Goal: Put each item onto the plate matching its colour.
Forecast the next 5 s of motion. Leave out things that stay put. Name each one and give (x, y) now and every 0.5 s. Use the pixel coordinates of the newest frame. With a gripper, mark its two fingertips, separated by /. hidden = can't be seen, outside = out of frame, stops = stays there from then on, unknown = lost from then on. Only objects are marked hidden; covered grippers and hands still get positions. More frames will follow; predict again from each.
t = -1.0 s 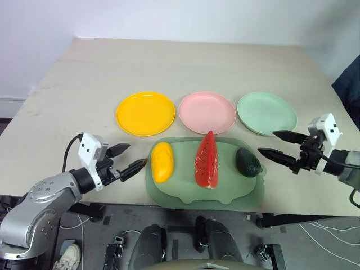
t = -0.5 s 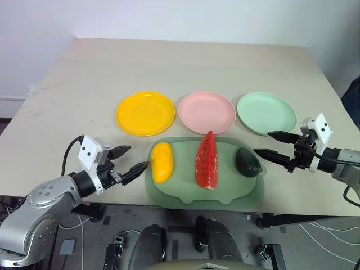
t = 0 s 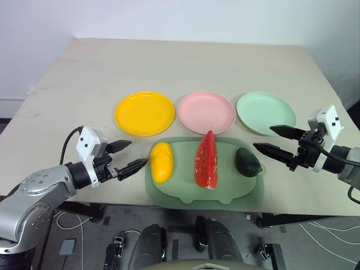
dark green avocado: (248, 163) (248, 163) (247, 163) (249, 151) (270, 105) (270, 110) (271, 111) (271, 111) hidden hidden (271, 111)
red watermelon slice: (206, 163) (206, 163) (206, 163) (206, 163) (206, 163) (206, 163) (206, 163) (218, 168) (227, 113) (212, 107) (216, 107)
left gripper: (132, 142)/(148, 159) (135, 139)/(151, 157) (136, 137)/(153, 155) (137, 135)/(154, 153) (137, 134)/(154, 152) (136, 136)/(153, 154) (136, 133)/(152, 152) (138, 133)/(155, 151) (137, 133)/(154, 151) (138, 133)/(155, 151) (143, 130)/(161, 146)
right gripper: (269, 128)/(253, 144) (256, 141)/(238, 158) (250, 153)/(234, 168) (252, 146)/(239, 158) (271, 100)/(257, 112) (273, 98)/(257, 107) (220, 125)/(204, 142) (218, 157)/(208, 169) (227, 103)/(218, 113) (213, 104)/(204, 115) (233, 71)/(214, 93)

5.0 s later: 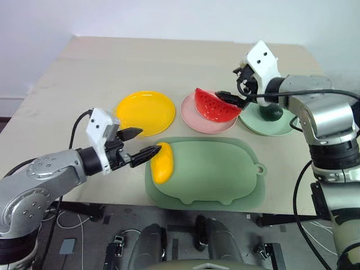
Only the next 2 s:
yellow mango: (162, 163) (162, 163) (154, 159) (154, 150) (142, 111)
left gripper: (143, 130)/(161, 146) (156, 148)/(175, 164) (151, 151)/(169, 165) (151, 144)/(167, 156) (142, 109)/(155, 116)
right gripper: (233, 71)/(214, 93) (228, 101)/(215, 128) (226, 127)/(215, 153) (223, 132)/(212, 156) (222, 132)/(211, 156)

